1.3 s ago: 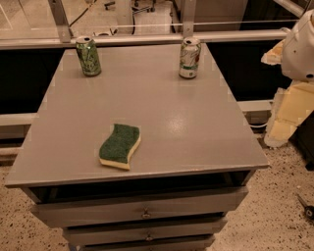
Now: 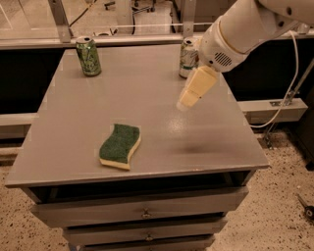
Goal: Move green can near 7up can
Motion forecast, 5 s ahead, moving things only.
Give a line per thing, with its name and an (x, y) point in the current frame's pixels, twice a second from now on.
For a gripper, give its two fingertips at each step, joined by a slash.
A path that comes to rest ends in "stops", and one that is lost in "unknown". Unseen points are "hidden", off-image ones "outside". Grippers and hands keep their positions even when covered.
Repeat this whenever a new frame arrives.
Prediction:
green soda can: (88, 56) (88, 56) (88, 56) (88, 56) (88, 56) (87, 56) (86, 56) (86, 56) (99, 55) (123, 57) (157, 66)
robot gripper: (182, 107)/(194, 45) (170, 104)/(186, 46) (141, 96)/(160, 47) (102, 85)/(124, 49) (82, 78)/(107, 47) (72, 71)/(100, 45) (61, 65)/(92, 42) (70, 59)/(91, 44) (86, 57)/(104, 44) (111, 60)/(129, 46) (145, 69)/(164, 54)

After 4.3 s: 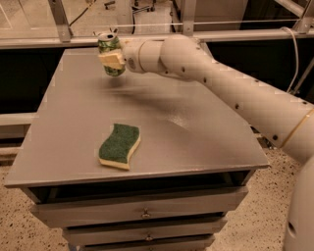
green soda can: (111, 54) (146, 63) (174, 72) (187, 70) (194, 68) (198, 66) (204, 65) stops
robot gripper: (99, 57)/(118, 43) (134, 66)/(152, 51) (162, 74)/(181, 59) (175, 73)/(194, 59) (182, 71)/(201, 58) (186, 69)/(206, 56) (192, 68)/(212, 55) (191, 71)/(216, 54) (190, 74)/(220, 53) (193, 77)/(227, 52) (201, 82)/(238, 48)

